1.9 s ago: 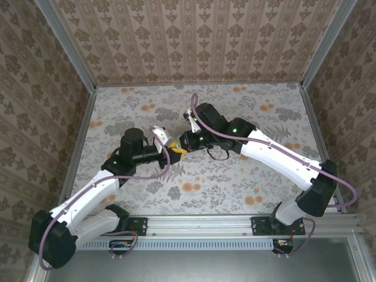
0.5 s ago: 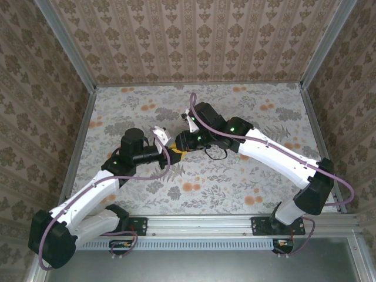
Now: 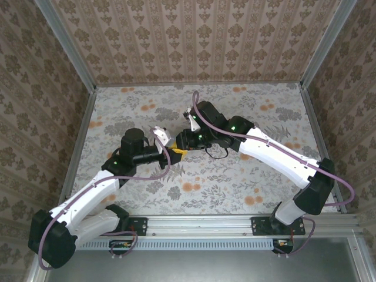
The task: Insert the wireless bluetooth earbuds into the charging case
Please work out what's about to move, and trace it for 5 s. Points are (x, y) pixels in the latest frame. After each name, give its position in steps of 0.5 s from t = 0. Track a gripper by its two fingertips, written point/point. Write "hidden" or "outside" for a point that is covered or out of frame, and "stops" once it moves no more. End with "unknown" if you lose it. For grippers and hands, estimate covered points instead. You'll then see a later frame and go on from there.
white earbud: hidden hidden hidden hidden hidden hidden hidden (230, 152) (215, 152) (189, 153) (190, 150)
robot's right gripper: (178, 144)/(184, 143) (179, 143)/(185, 143) (187, 139)/(193, 139) (205, 132)/(211, 133) (229, 145)/(235, 147) (234, 157)/(240, 158) (237, 158)/(241, 158) (238, 155)/(241, 155) (204, 149)/(206, 149) (189, 148)/(191, 148) (190, 144)/(191, 144)

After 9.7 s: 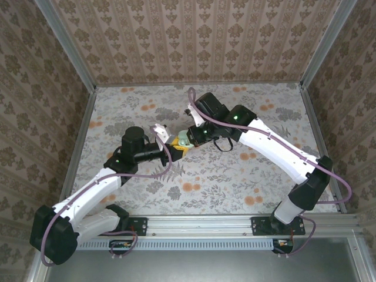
robot's left gripper: (184, 142)/(187, 148) (184, 142)/(187, 148) (184, 143)/(187, 149) (185, 144)/(187, 149) (185, 143)/(187, 149) (185, 141)/(188, 147) (186, 140)/(188, 146) (186, 137)/(188, 143) (184, 133)/(187, 139) (184, 131)/(187, 137) (179, 130)/(186, 145)
robot's right gripper: (190, 138)/(192, 138) (190, 139)/(191, 138) (188, 140)/(191, 139) (187, 141)/(191, 139) (187, 142)/(191, 140) (188, 138)/(193, 137) (193, 132)/(198, 132) (198, 126)/(204, 127) (193, 127)/(199, 131) (182, 129)/(186, 133) (185, 128)/(187, 131)

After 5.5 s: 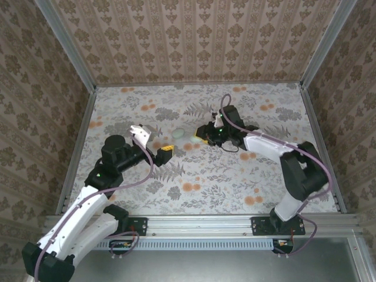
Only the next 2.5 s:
mint green charging case: (196, 139) (196, 153) stops
robot's left gripper: (156, 131)/(172, 145) (142, 139)/(161, 146) (124, 140)/(145, 141) (107, 147)/(128, 145) (106, 140)/(127, 137) (114, 131)/(134, 131)
robot's right gripper: (195, 136)/(198, 138) (194, 150)/(198, 152) (204, 135)/(222, 138) (252, 136)/(272, 138) (252, 133)/(272, 134) (252, 131)/(273, 132)

